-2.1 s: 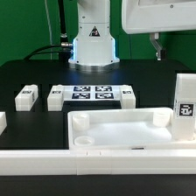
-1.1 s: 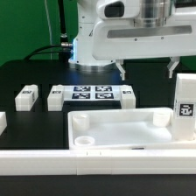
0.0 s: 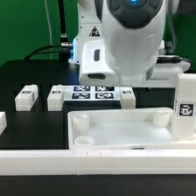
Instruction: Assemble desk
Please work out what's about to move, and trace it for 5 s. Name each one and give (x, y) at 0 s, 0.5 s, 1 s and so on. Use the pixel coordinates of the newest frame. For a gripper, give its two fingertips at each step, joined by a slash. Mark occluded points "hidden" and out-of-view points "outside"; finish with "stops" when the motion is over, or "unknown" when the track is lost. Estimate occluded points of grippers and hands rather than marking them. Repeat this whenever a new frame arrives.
white desk leg with tags: (127, 98) (127, 98) (127, 98) (127, 97) (124, 87) (118, 67) (119, 71) (113, 64) (100, 58) (88, 65) (80, 83)
gripper: (115, 90)/(145, 90) (112, 93)/(142, 94) (114, 98)/(142, 99) (121, 99)/(134, 99) (121, 95)/(133, 96) (111, 63)/(125, 62) (110, 65)/(126, 64) (103, 54)/(120, 53) (88, 33)/(108, 30) (78, 38)/(100, 36) (69, 59)/(89, 59)

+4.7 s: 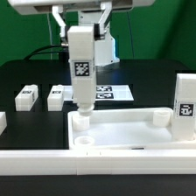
white desk leg with tags: (83, 70) (78, 91) (82, 101) (81, 109) (77, 109) (75, 108) (75, 108) (75, 108) (73, 108) (79, 108) (83, 108)
white desk leg with tags: (186, 108) (186, 108) (185, 108) (183, 109) (181, 108) (181, 108) (181, 108) (181, 108) (181, 108) (186, 110) (190, 111)
white desk top: (129, 130) (129, 130) (128, 131) (127, 131) (125, 131) (125, 131) (125, 131) (125, 131) (125, 131) (130, 132) (135, 133)
gripper: (71, 43)/(92, 42) (69, 63)/(89, 64) (74, 73)/(94, 74) (73, 83)/(92, 84) (65, 83)/(98, 85) (59, 83)/(103, 85) (58, 73)/(101, 71) (61, 81)/(104, 76) (58, 88)/(100, 84) (70, 87)/(89, 86) (79, 86)/(92, 88)

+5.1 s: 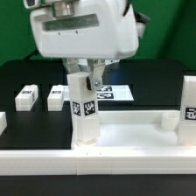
white desk leg with tags: (84, 109) (86, 109) (86, 109) (86, 109) (86, 110) (86, 110) (86, 110) (87, 111) (88, 111) (89, 111) (89, 111)
gripper: (82, 87)/(92, 89) (88, 88)/(91, 91) (79, 88)/(105, 90) (69, 90)/(107, 87) (73, 90)/(101, 88) (86, 89)/(97, 91) (96, 90)/(97, 94) (86, 89)/(106, 92) (72, 90)/(114, 88) (78, 90)/(109, 89) (80, 88)/(94, 90)

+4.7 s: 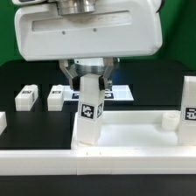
gripper: (80, 89)/(100, 89) (81, 88)/(87, 91) (83, 88)/(85, 92) (74, 91)/(105, 94) (68, 95)/(111, 93) (76, 95)/(95, 95) (79, 94)/(85, 97) (85, 92)/(82, 97) (88, 90)/(108, 97) (72, 94)/(112, 95) (78, 95)/(103, 95)

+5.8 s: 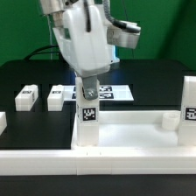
gripper: (87, 93)/(90, 98) (91, 93)/(87, 99) (96, 88)/(87, 97) (106, 67)/(97, 73) (120, 67)/(114, 74) (134, 65)/(133, 74) (129, 79)/(129, 87) (126, 92)/(127, 104) (120, 85)/(128, 97) (121, 89)/(126, 100) (118, 104)/(121, 116)

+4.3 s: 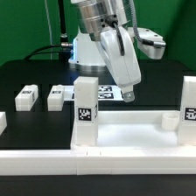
white desk leg with tags: (87, 112) (87, 112) (87, 112) (87, 112) (87, 112) (87, 112) (88, 111) (114, 108) (140, 105) (159, 101) (167, 95)
white desk leg with tags: (190, 111) (190, 111) (190, 111) (190, 111) (188, 109) (183, 105) (177, 100) (164, 93) (150, 85) (134, 80) (113, 79)
white desk top: (135, 133) (135, 133) (135, 133) (135, 133) (133, 132) (127, 130) (122, 128) (122, 125) (123, 123) (123, 121) (121, 120)
gripper: (120, 85)/(128, 98) (116, 100)/(118, 110) (127, 108)/(133, 125) (128, 114)/(132, 125) (130, 118)/(130, 120) (130, 118)/(130, 120) (108, 111)/(109, 112) (99, 110)/(101, 111) (85, 114)/(88, 114) (89, 119)/(92, 118) (85, 125)/(87, 124)

